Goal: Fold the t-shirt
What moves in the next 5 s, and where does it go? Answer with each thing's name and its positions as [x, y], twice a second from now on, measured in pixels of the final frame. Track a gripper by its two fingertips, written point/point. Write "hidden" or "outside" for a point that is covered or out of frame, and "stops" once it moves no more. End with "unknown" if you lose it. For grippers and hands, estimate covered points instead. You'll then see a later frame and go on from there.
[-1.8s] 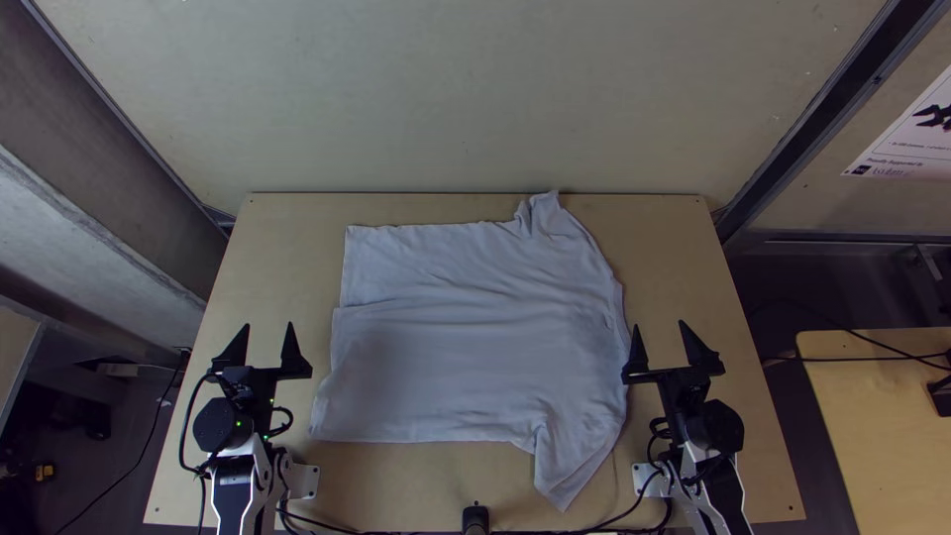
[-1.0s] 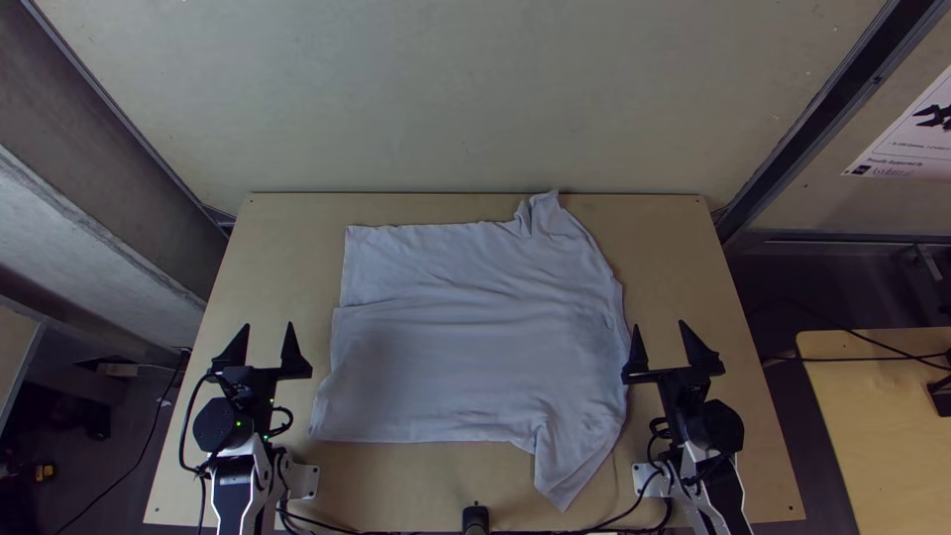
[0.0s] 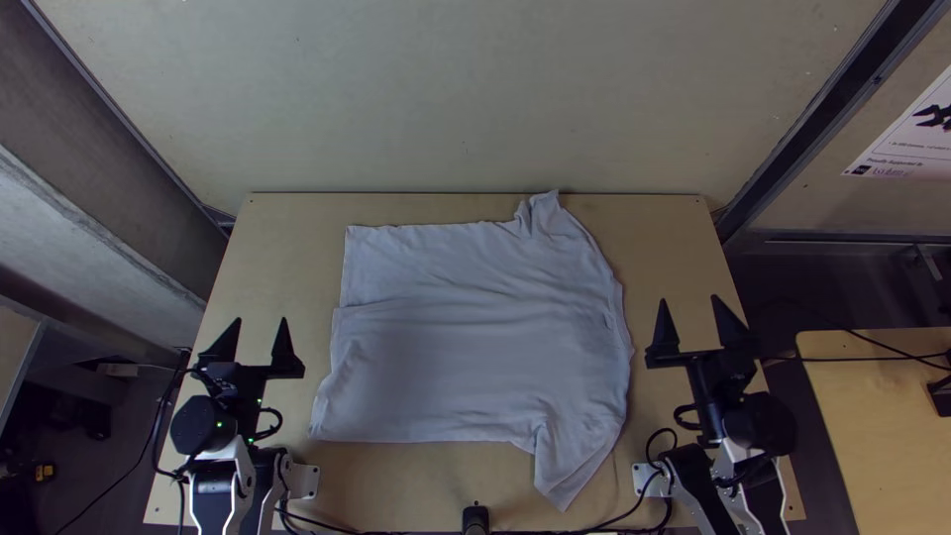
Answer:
robot's left gripper: [247, 318]/[297, 320] [230, 261]/[284, 266] [257, 217]/[305, 217] [301, 215]/[340, 209] [322, 216]/[358, 209] [331, 222]/[366, 217] [335, 224]/[370, 222] [330, 224]/[365, 222] [329, 223]/[365, 221] [326, 221]/[362, 220] [348, 202]/[348, 202]
robot's right gripper: [657, 298]/[711, 293] [657, 240]/[715, 235] [639, 192]/[694, 188] [611, 191]/[657, 191] [609, 174]/[650, 180] [600, 173]/[638, 181] [594, 194]/[629, 202] [569, 212]/[603, 215] [551, 214]/[584, 215] [548, 214]/[581, 214] [571, 199]/[604, 202]

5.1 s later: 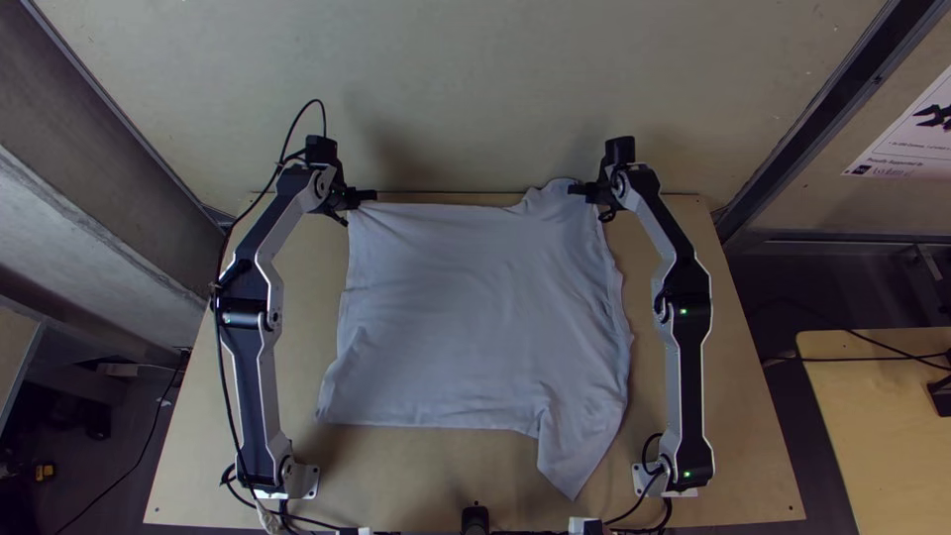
light grey t-shirt: [486, 322] [486, 322] [486, 329] [485, 339] [484, 348] stops
robot's left gripper: [350, 194]/[350, 194] [354, 201]/[354, 201] [338, 205]/[338, 205] [330, 234]/[330, 234] [331, 266]/[331, 266] [317, 276]/[354, 274] [299, 264]/[337, 261] [281, 285]/[323, 287] [290, 368]/[330, 380] [290, 400]/[328, 418] [296, 403]/[334, 419]
robot's right gripper: [574, 192]/[607, 196] [579, 190]/[614, 193] [589, 207]/[626, 210] [597, 242]/[637, 245] [601, 283]/[641, 284] [599, 295]/[637, 297] [614, 287]/[656, 290] [640, 300]/[687, 308] [619, 341]/[667, 349] [611, 382]/[660, 387] [606, 403]/[654, 406]

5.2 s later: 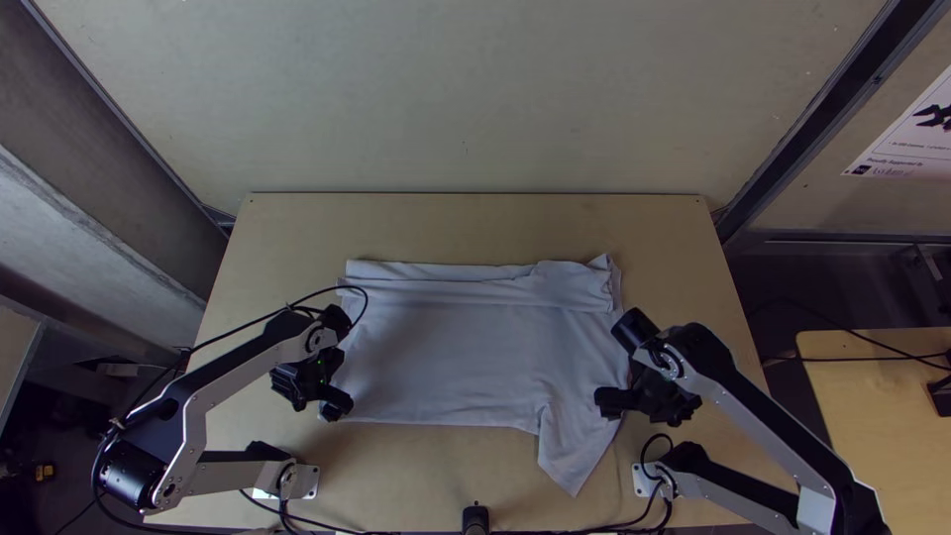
light grey t-shirt: [484, 351] [484, 351] [486, 351] [485, 346] [485, 335] [486, 320] [486, 311] [486, 302] stops
robot's left gripper: [300, 404]/[337, 422] [319, 398]/[352, 420] [316, 389]/[351, 409] [314, 383]/[348, 402] [307, 368]/[344, 383] [310, 324]/[347, 336] [314, 304]/[351, 313] [325, 279]/[361, 285] [335, 276]/[369, 282] [328, 270]/[360, 270] [313, 282]/[337, 273]
robot's right gripper: [604, 417]/[651, 418] [590, 442]/[636, 439] [580, 450]/[623, 445] [572, 437]/[614, 430] [592, 399]/[635, 400] [597, 352]/[640, 355] [603, 318]/[644, 323] [596, 283]/[634, 287] [590, 268]/[625, 269] [630, 233]/[670, 237] [662, 209]/[708, 216]

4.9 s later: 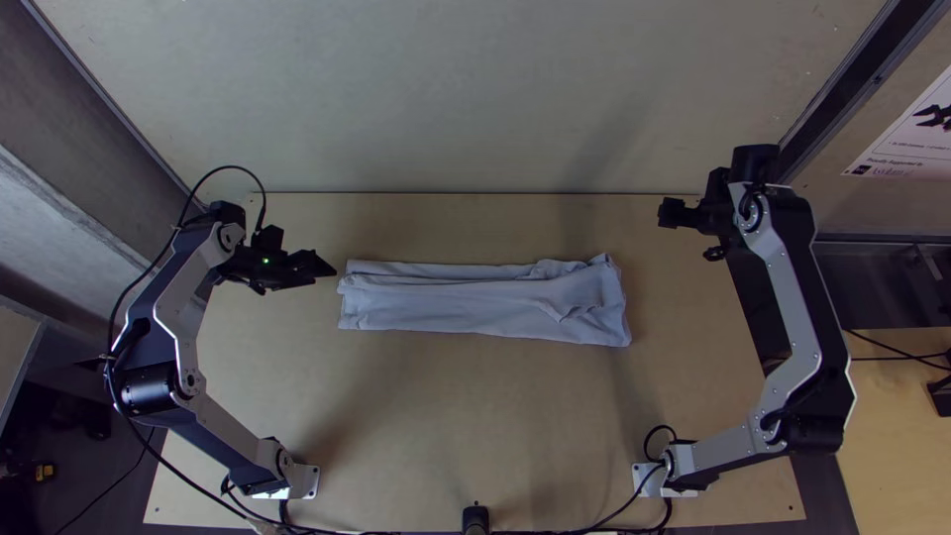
light grey t-shirt: [486, 299] [486, 299] [486, 299] [496, 299] [448, 295] [406, 291] [388, 291] [369, 290] [388, 287] [398, 287] [398, 287]
robot's left gripper: [315, 277]/[339, 269] [319, 293]/[338, 282] [343, 291]/[359, 280] [391, 284]/[418, 283] [379, 287]/[412, 288] [276, 283]/[313, 282] [209, 273]/[252, 281] [256, 234]/[299, 256] [339, 230]/[376, 255] [421, 245]/[457, 266] [475, 263]/[511, 261]
robot's right gripper: [659, 212]/[703, 218] [670, 204]/[718, 211] [667, 214]/[714, 221] [659, 223]/[705, 229] [655, 236]/[700, 243] [642, 240]/[686, 249] [633, 241]/[676, 249] [640, 242]/[683, 252] [655, 250]/[698, 262] [672, 267]/[716, 280] [670, 281]/[715, 294]

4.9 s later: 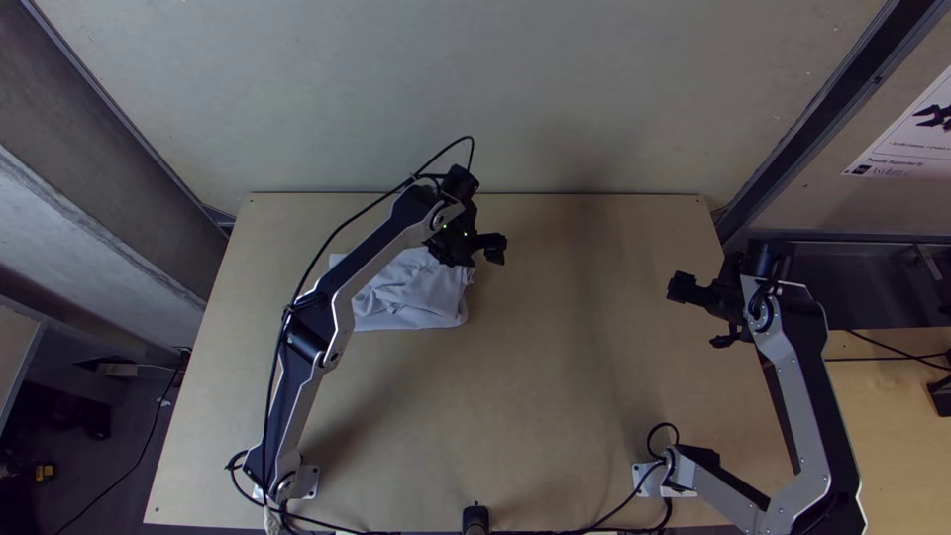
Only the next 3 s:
robot's left gripper: [476, 261]/[513, 259] [450, 244]/[488, 244] [323, 195]/[370, 197] [190, 204]/[250, 206] [179, 294]/[240, 290] [219, 314]/[272, 311] [242, 326]/[290, 324]
robot's right gripper: [670, 282]/[714, 294] [679, 257]/[725, 269] [686, 193]/[740, 196] [747, 178]/[816, 182] [757, 278]/[829, 281] [693, 302]/[751, 303] [635, 324]/[681, 320]

